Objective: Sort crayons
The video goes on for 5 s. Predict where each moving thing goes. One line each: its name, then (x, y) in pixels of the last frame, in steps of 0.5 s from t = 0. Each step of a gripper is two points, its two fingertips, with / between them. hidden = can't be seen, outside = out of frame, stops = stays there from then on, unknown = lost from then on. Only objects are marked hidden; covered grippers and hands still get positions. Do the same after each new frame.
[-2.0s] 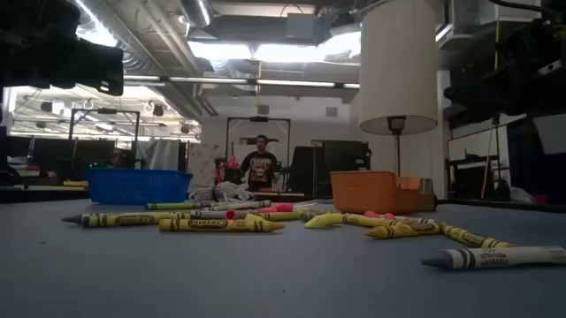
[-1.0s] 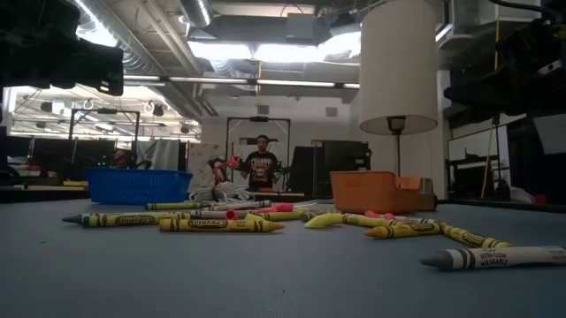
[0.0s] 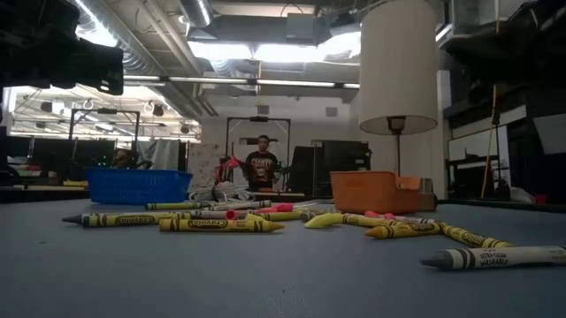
light gray crayon: (402, 220) (402, 220) (402, 220) (402, 220) (402, 220) (402, 220) (402, 220) (402, 220) (399, 220) (391, 219) (384, 187)
robot's left gripper: (120, 52)/(120, 52) (120, 52)/(120, 52) (120, 50)/(120, 50) (120, 50)/(120, 50) (120, 50)/(120, 50) (120, 50)/(120, 50) (121, 50)/(120, 50) (121, 51)/(121, 51) (128, 54)/(128, 54) (131, 56)/(131, 56) (133, 42)/(133, 42)
robot's right gripper: (451, 41)/(447, 46) outside (392, 5)/(381, 29) (392, 64)/(386, 83) (413, 167)/(410, 174) (413, 211)/(412, 211) (416, 233)/(414, 229) (417, 234)/(415, 230) (416, 233)/(416, 231) (416, 232)/(416, 232) (411, 196)/(410, 195)

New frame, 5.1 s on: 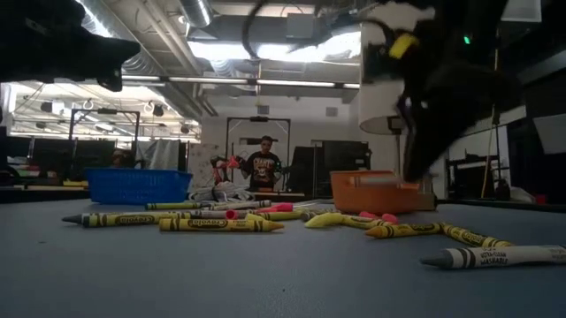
light gray crayon: (382, 180) (381, 141) (373, 153) (364, 158) (364, 158) hidden hidden hidden hidden hidden hidden
green crayon: (178, 206) (178, 206) (178, 206) (178, 206) (178, 206) (178, 206) (178, 206) (178, 206) (178, 206) (182, 193) (188, 172)
blue basket: (139, 186) (139, 186) (139, 186) (139, 186) (139, 186) (139, 186) (135, 182) (132, 178) (131, 177) (133, 179) (137, 184)
robot's left gripper: (140, 48)/(140, 48) (145, 47)/(145, 47) (141, 30)/(141, 30) (155, 44)/(147, 34) (181, 83)/(177, 76) (181, 146)/(179, 141) (170, 189)/(168, 188) (161, 205)/(159, 205) (156, 209)/(155, 209) (157, 207)/(157, 207) (167, 184)/(167, 184)
robot's right gripper: (406, 177)/(405, 176) (391, 141)/(390, 139) (387, 155)/(386, 154) (378, 156)/(377, 156) stops

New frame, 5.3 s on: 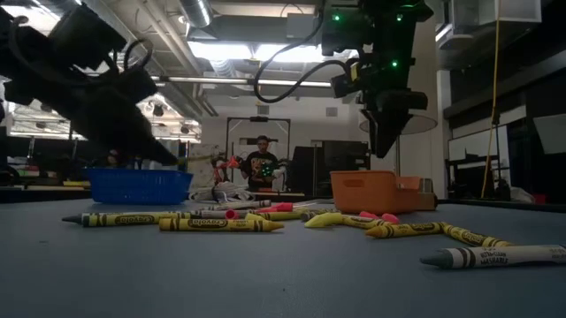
green crayon: (192, 160) (185, 148) (156, 167) hidden hidden hidden hidden hidden hidden hidden hidden
yellow crayon: (220, 225) (220, 225) (220, 225) (220, 225) (220, 225) (220, 225) (220, 225) (220, 225) (222, 226) (222, 226) (215, 118)
robot's left gripper: (177, 158)/(177, 158) (169, 146)/(169, 146) (139, 169)/(139, 169) (145, 162)/(148, 163) (185, 76)/(181, 65) (187, 67)/(179, 54) (226, 134)/(218, 126) (217, 214)/(209, 214) (203, 235)/(197, 237) (200, 228)/(199, 228) (193, 114)/(192, 113)
robot's right gripper: (379, 157)/(375, 154) (381, 157)/(377, 154) (381, 157)/(377, 154) (381, 157)/(377, 154) (380, 157)/(375, 154) (366, 155)/(364, 152) (366, 155)/(364, 152) (366, 155)/(364, 152) (371, 156)/(368, 153) (399, 156)/(394, 153) (401, 118)/(395, 116)

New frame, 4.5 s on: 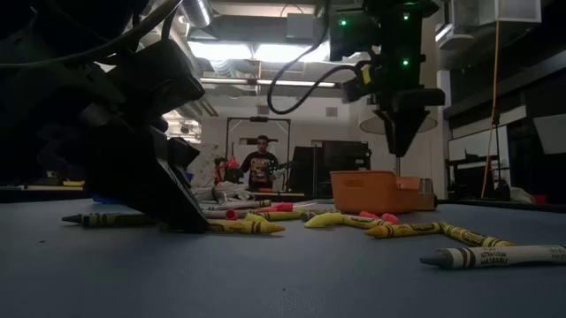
yellow crayon: (222, 226) (215, 118) (55, 53) hidden hidden hidden hidden hidden hidden hidden hidden
gray washable crayon: (500, 257) (500, 257) (500, 257) (500, 257) (500, 257) (500, 257) (500, 257) (500, 257) (500, 257) (500, 257) (455, 201)
robot's left gripper: (200, 228)/(199, 228) (193, 114)/(192, 113) outside outside outside outside outside outside outside stops
robot's right gripper: (399, 156)/(394, 153) (401, 118)/(395, 116) (406, 97)/(395, 97) (406, 88)/(393, 89) (412, 85)/(398, 89) (474, 33)/(442, 54) outside/(523, 88) outside/(546, 220) outside/(522, 239) outside/(548, 261) outside

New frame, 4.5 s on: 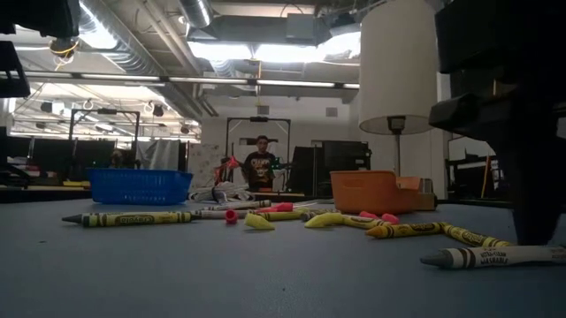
gray washable crayon: (500, 257) (455, 201) (409, 144) (364, 87) (359, 136) (370, 158) (362, 163) hidden hidden hidden hidden
robot's left gripper: outside outside outside outside outside outside outside outside (111, 96)/(107, 84) (152, 153)/(145, 150) (130, 207)/(119, 207)
robot's right gripper: outside/(548, 261) outside (499, 138)/(495, 138) (397, 91)/(396, 91) (382, 129)/(381, 129) (394, 150)/(394, 150) (380, 157)/(380, 156) (385, 157)/(379, 155) (385, 138)/(380, 137) (391, 102)/(386, 104) (395, 92)/(388, 93)

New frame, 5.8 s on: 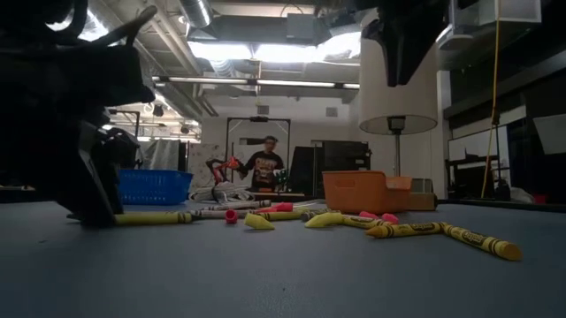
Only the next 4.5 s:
green crayon: (141, 218) (144, 219) (147, 221) (196, 170) (245, 119) (244, 122) (211, 139) (176, 149) (160, 159) hidden
robot's left gripper: (117, 228)/(105, 230) (115, 233)/(107, 235) (114, 232)/(113, 232) (155, 182)/(155, 182) (227, 113)/(227, 113) (223, 120)/(222, 120) (195, 128)/(194, 128) (160, 139)/(160, 140) (146, 147)/(146, 149) (161, 155)/(161, 160)
robot's right gripper: (402, 84)/(393, 86) (417, 71)/(406, 74) (442, 39)/(424, 45) (456, 26)/(434, 33) (457, 27)/(436, 34) (458, 27)/(436, 35) (459, 28)/(437, 35) (480, 83)/(457, 84) (465, 126)/(442, 124) (466, 148)/(437, 146)

